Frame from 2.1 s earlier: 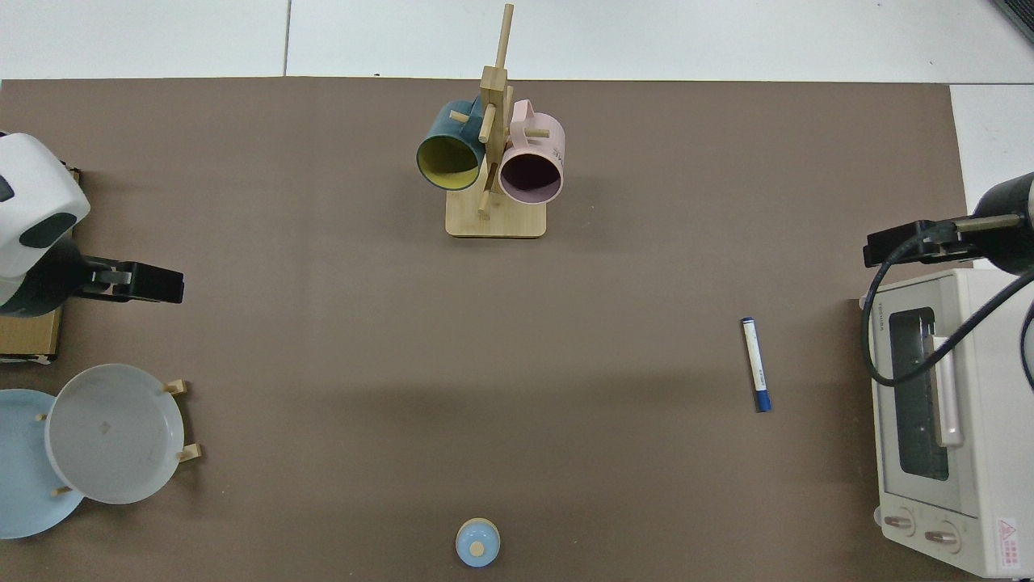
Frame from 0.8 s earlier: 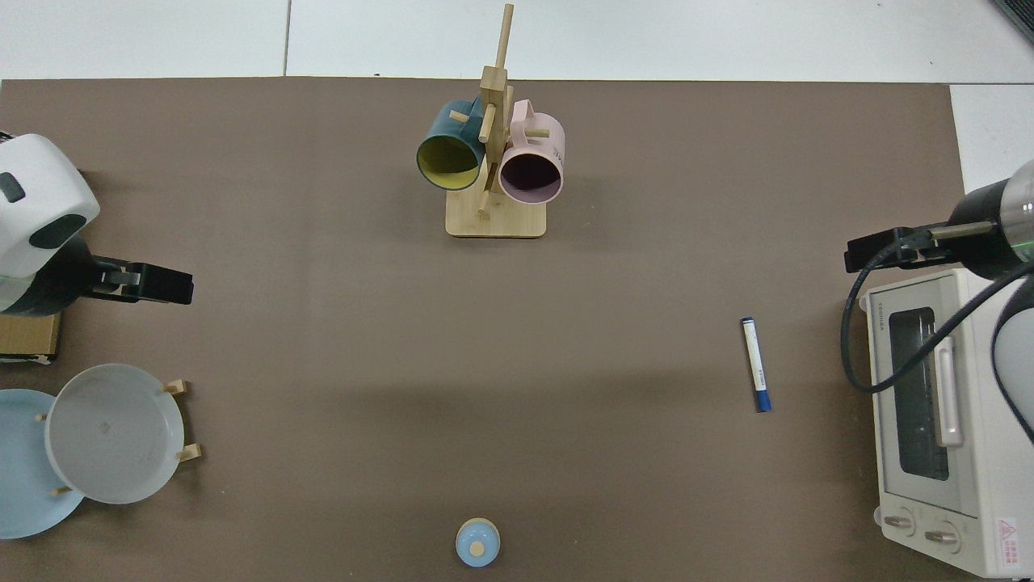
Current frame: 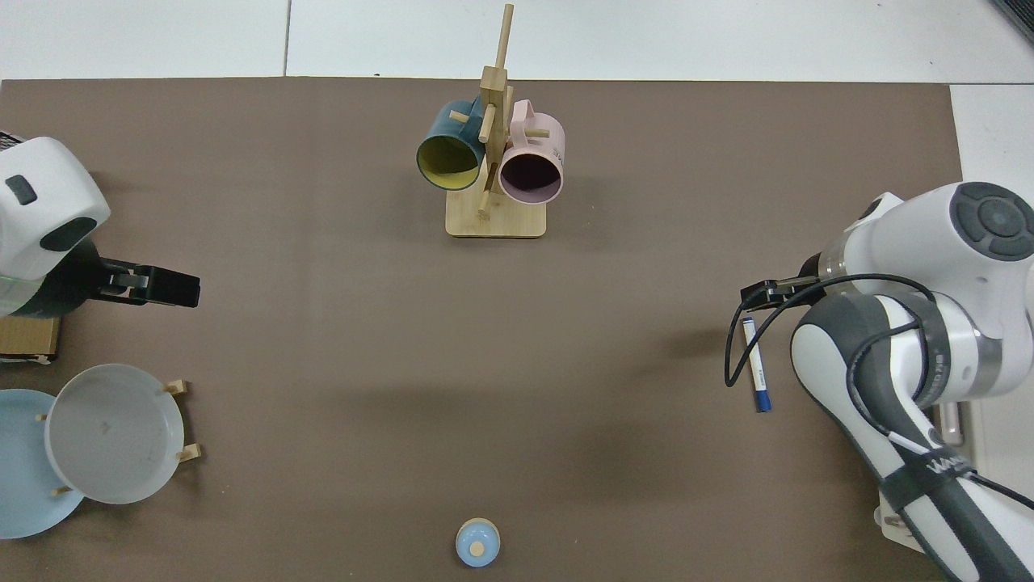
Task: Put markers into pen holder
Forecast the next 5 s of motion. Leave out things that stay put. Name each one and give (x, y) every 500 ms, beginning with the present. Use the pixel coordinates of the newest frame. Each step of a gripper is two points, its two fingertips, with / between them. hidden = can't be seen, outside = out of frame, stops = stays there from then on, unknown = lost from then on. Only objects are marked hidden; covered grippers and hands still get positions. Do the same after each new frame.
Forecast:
white marker with blue cap: (756, 364) (756, 364) (756, 364) hidden (715, 344) (662, 338) (594, 344) (528, 322) (497, 326) (487, 325) (476, 317)
robot's left gripper: (193, 297)/(106, 288) (194, 298)/(109, 290) (195, 299)/(108, 290) (191, 298)/(105, 288) (186, 288)/(98, 277) (208, 304)/(130, 265) (227, 323)/(174, 254) (261, 339)/(231, 260) (351, 356)/(329, 276) (421, 376)/(404, 297) (447, 382)/(430, 312)
robot's right gripper: (804, 307)/(745, 312) (781, 321)/(730, 326) (770, 334)/(739, 338) (756, 335)/(746, 336) (715, 310)/(704, 308) (706, 302)/(694, 298) (623, 320)/(613, 311) (568, 310)/(562, 297) (536, 319)/(532, 306) (524, 320)/(521, 306) (520, 314)/(518, 301)

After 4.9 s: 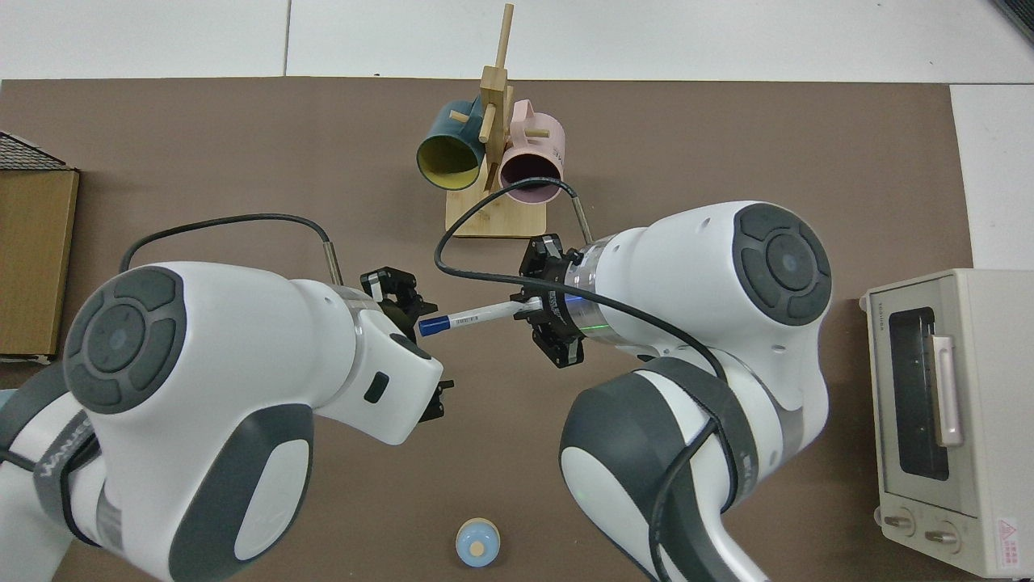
white marker with blue cap: (477, 315) (473, 322) (477, 328) (477, 335) (477, 332) (453, 329) (370, 326) (245, 321) (106, 299) hidden hidden
robot's left gripper: (446, 384)/(430, 311) (452, 370)/(437, 319) (443, 343)/(438, 329) (449, 351)/(444, 336) (445, 349)/(440, 334) (429, 346)/(425, 331) (332, 348)/(328, 333) (206, 343)/(202, 328) (36, 315)/(33, 298) outside outside
robot's right gripper: (521, 314)/(518, 301) (512, 321)/(509, 307) (511, 326)/(508, 313) (526, 357)/(507, 296) (663, 351)/(602, 303) (832, 294)/(755, 286) (855, 281)/(782, 273) (871, 284)/(798, 276) (912, 297)/(831, 293) stops

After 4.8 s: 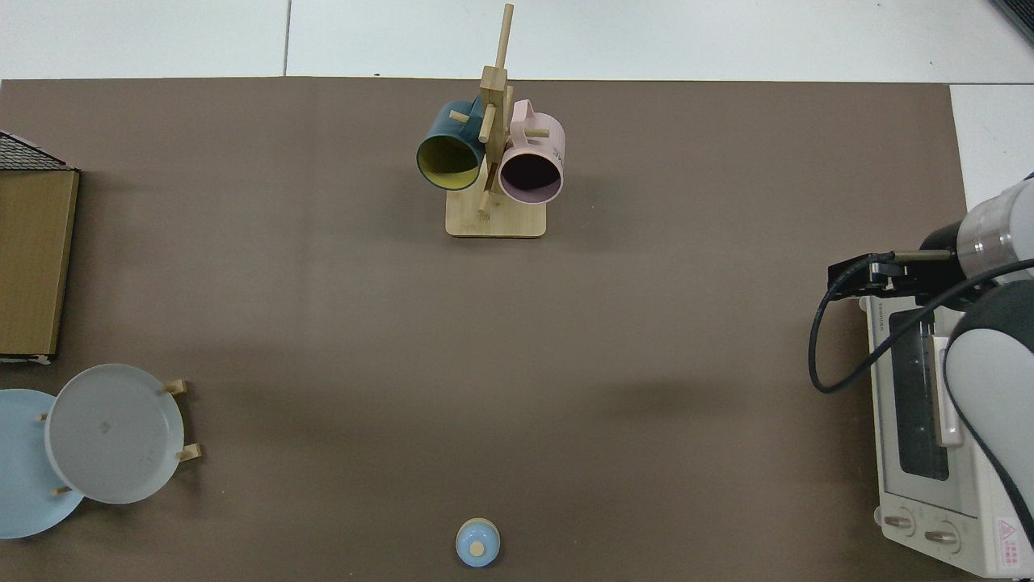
robot's left gripper: outside outside outside outside outside outside outside (69, 277)/(4, 214) (153, 258)/(69, 240) (194, 272)/(112, 265) (208, 276)/(124, 270)

